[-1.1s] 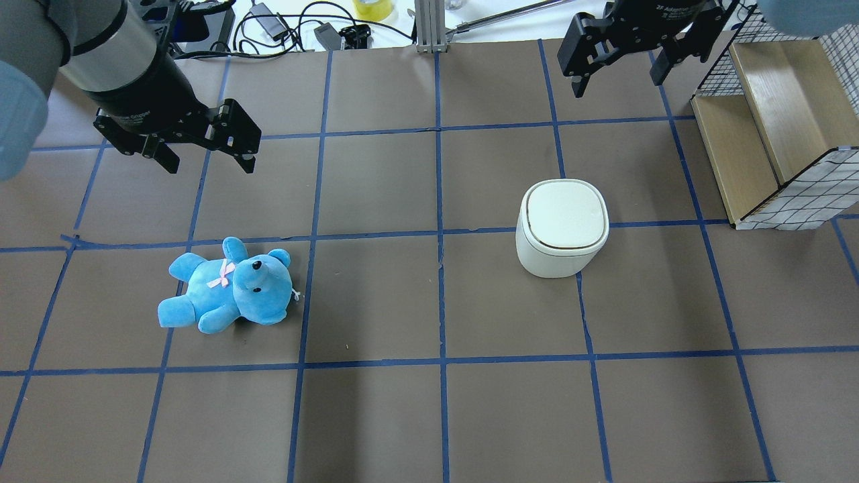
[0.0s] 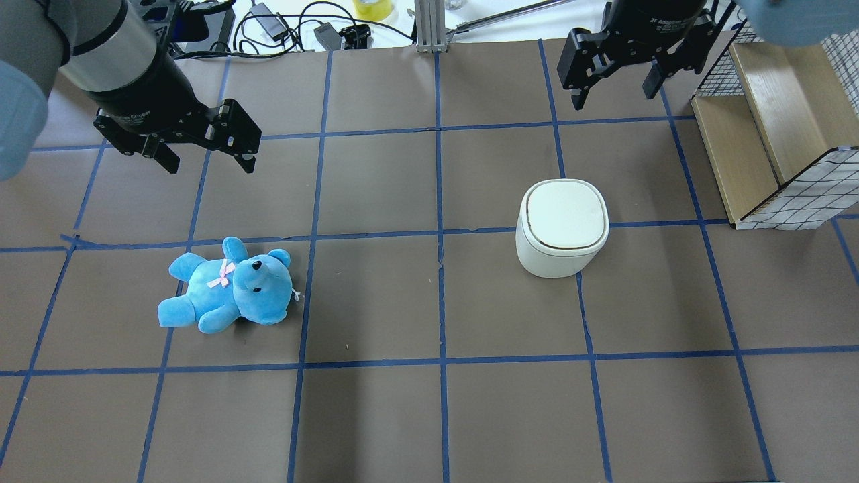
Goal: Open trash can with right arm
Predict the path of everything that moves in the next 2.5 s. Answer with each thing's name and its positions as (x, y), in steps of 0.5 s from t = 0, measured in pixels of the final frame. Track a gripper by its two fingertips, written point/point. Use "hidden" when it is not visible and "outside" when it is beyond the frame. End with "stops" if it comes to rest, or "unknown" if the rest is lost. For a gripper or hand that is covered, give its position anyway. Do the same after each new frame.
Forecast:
robot's right gripper: (581, 126)/(629, 119) (584, 195)/(586, 195) (576, 212)/(576, 212) (574, 216)/(574, 216) (570, 156)/(595, 155) (557, 102)/(624, 100)

